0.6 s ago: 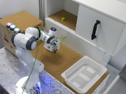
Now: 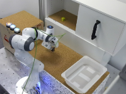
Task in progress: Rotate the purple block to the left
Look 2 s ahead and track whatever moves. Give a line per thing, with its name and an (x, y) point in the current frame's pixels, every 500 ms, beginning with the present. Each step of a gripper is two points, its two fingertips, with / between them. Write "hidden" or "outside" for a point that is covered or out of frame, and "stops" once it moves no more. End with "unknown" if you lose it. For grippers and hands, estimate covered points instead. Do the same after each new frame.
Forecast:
robot gripper: (52, 51)/(54, 49) (53, 51)/(53, 49) (53, 51)/(52, 49) (54, 51)/(51, 49) (52, 51)/(53, 48)

